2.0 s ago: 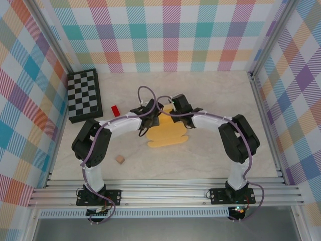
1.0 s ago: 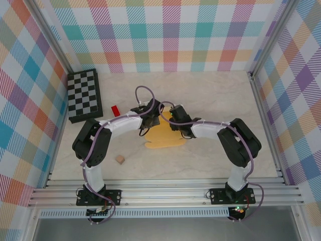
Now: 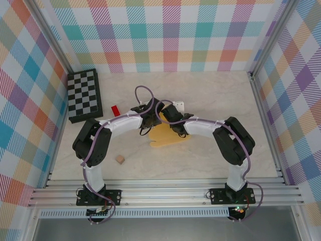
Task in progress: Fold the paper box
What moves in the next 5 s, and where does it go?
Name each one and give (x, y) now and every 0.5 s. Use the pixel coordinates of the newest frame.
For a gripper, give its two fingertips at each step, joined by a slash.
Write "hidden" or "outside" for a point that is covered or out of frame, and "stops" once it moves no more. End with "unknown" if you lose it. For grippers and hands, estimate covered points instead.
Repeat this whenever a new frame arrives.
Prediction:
robot's right gripper: (181, 117)/(181, 117) (177, 120)/(187, 119) (179, 115)/(190, 110) (184, 112)/(194, 108) (177, 112)/(184, 109) (175, 106)/(176, 105) (177, 105)/(178, 105) (177, 111)/(187, 107) (177, 107)/(187, 109) (177, 116)/(183, 118) (177, 116)/(182, 118)

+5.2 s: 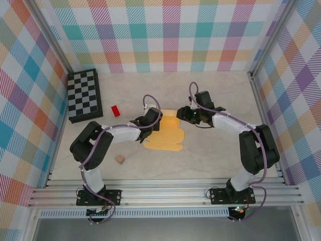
robot's left gripper: (152, 120)/(152, 120) (151, 120)/(154, 120) (150, 118)/(157, 119) (147, 114)/(151, 114) (152, 115)/(154, 114) (151, 116)/(154, 115) (146, 123)/(149, 124) (144, 122)/(148, 123) (137, 126)/(142, 125) (129, 143)/(134, 142) (128, 143)/(134, 142)
robot's right gripper: (177, 115)/(182, 117) (177, 114)/(180, 116) (178, 114)/(181, 115) (178, 114)/(182, 115) (178, 114)/(182, 116) (179, 114)/(183, 115) (179, 113)/(183, 114) (179, 114)/(187, 115) (178, 102)/(187, 99) (167, 123)/(172, 109) (163, 114)/(167, 97)

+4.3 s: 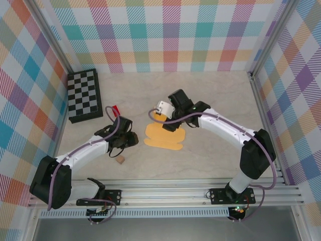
orange paper box: (166, 129) (166, 129) (169, 121) (180, 113) (189, 115) (192, 116) (192, 116) (194, 115) (196, 114) (196, 114) (194, 113)
robot's left gripper: (130, 141)/(136, 140) (128, 143)/(134, 142) (128, 144)/(134, 142) (132, 140)/(138, 138) (141, 131)/(147, 129) (143, 127)/(149, 125) (143, 127)/(149, 125) (149, 122)/(155, 121) (165, 119)/(172, 118) (161, 110)/(169, 110) (159, 115)/(167, 116)
robot's right gripper: (166, 124)/(171, 112) (165, 119)/(169, 103) (167, 107)/(176, 94) (187, 102)/(200, 99) (200, 108)/(213, 112) (204, 101)/(218, 106) (209, 105)/(218, 109) (209, 109)/(216, 114) (216, 125)/(222, 130) (199, 131)/(205, 135) (195, 121)/(205, 122)

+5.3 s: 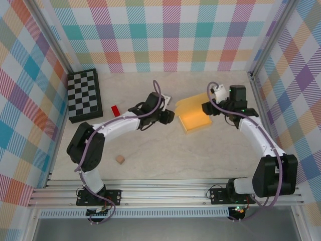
orange paper box: (194, 112) (195, 112) (195, 111) (195, 113) (190, 116) (186, 119) (185, 122) (184, 122) (182, 123) (180, 124) (179, 123)
robot's left gripper: (166, 113)/(172, 115) (174, 110)/(178, 113) (179, 108)/(181, 110) (179, 113)/(181, 115) (176, 115)/(177, 116) (168, 118)/(168, 118) (168, 118)/(168, 118) (167, 116)/(167, 116) (166, 116)/(166, 116) (155, 116)/(158, 120) (157, 112)/(159, 116)
robot's right gripper: (203, 105)/(212, 101) (206, 102)/(214, 97) (204, 102)/(212, 97) (204, 103)/(211, 97) (205, 105)/(211, 99) (202, 114)/(206, 107) (199, 119)/(201, 113) (198, 121)/(200, 116) (199, 120)/(200, 118) (197, 119)/(197, 118) (197, 120)/(197, 120)

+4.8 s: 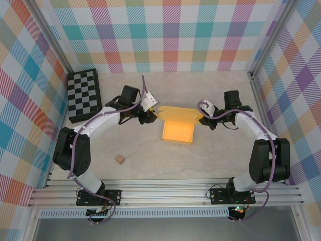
orange paper box: (179, 124) (179, 120) (180, 114) (181, 108) (179, 112) (178, 116) (176, 120) (174, 125) (173, 127) stops
robot's left gripper: (154, 112)/(157, 117) (160, 114)/(162, 117) (163, 109)/(163, 109) (167, 105)/(167, 105) (166, 108)/(166, 108) (166, 113)/(166, 113) (163, 117)/(163, 117) (160, 122)/(161, 122) (160, 124)/(160, 124) (160, 127)/(160, 127) (159, 127)/(159, 127)
robot's right gripper: (197, 119)/(197, 119) (197, 120)/(197, 120) (196, 108)/(196, 108) (194, 101)/(194, 100) (192, 106)/(192, 106) (192, 111)/(192, 111) (189, 114)/(189, 114) (186, 120)/(186, 120) (185, 124)/(186, 124) (194, 138)/(196, 138) (190, 118)/(194, 118)

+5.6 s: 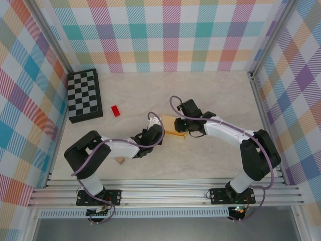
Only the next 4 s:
robot's left gripper: (154, 129)/(158, 130) (139, 133)/(148, 134) (151, 123)/(158, 124) (148, 118)/(156, 119) (150, 125)/(159, 126) (153, 129)/(162, 130) (153, 132)/(163, 132) (150, 124)/(162, 126) (156, 118)/(167, 120)
robot's right gripper: (177, 126)/(180, 125) (178, 128)/(181, 128) (176, 127)/(179, 126) (180, 115)/(185, 114) (184, 132)/(192, 133) (182, 134)/(189, 136) (185, 134)/(192, 136) (185, 129)/(193, 130) (185, 130)/(192, 132)

